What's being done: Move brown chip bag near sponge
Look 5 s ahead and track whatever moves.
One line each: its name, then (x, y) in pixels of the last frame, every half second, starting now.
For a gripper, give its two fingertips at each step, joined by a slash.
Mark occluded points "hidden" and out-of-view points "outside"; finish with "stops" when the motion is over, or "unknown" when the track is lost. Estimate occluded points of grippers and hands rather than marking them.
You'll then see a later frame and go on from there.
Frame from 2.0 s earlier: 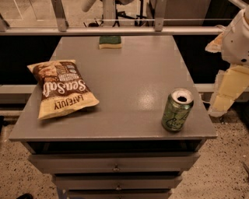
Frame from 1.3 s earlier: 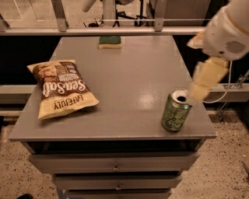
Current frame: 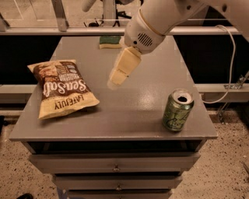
brown chip bag: (63, 89) (63, 89) (63, 89) (63, 88) (62, 87) (61, 85) (61, 84) (61, 84) (61, 84) (61, 85) (61, 86)
robot gripper: (111, 87)/(121, 44) (79, 95)/(92, 54) (54, 99)/(68, 60) (51, 100)/(64, 66) (48, 101)/(59, 72) (51, 96)/(57, 81) (51, 96)/(57, 80) (51, 96)/(57, 80) (51, 96)/(57, 80) (50, 96)/(57, 79) (48, 99)/(59, 74)

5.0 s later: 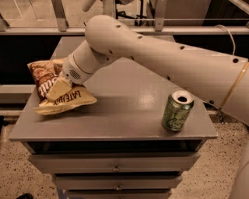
brown chip bag: (61, 86) (62, 87) (62, 87) (62, 86) (64, 82) (72, 69) (89, 40) (97, 39) (120, 39) (142, 38) (154, 37)
robot gripper: (48, 99)/(59, 74) (49, 103)/(63, 70) (52, 100)/(64, 72) (57, 95)/(64, 77) (62, 86)/(66, 77) (70, 68)/(72, 63) (82, 35)/(83, 30) (90, 35)/(92, 30) (114, 34)/(115, 31) (137, 34)/(138, 31) (149, 33)/(150, 30)

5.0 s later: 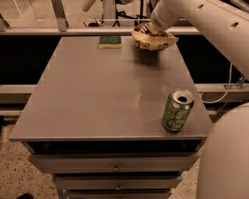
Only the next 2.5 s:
brown chip bag: (154, 37) (147, 38) (142, 39) stops
robot gripper: (149, 33)/(150, 30) (143, 36)/(144, 33) (138, 38)/(139, 35) (133, 40)/(138, 35) (126, 44)/(140, 31) (129, 45)/(142, 26)

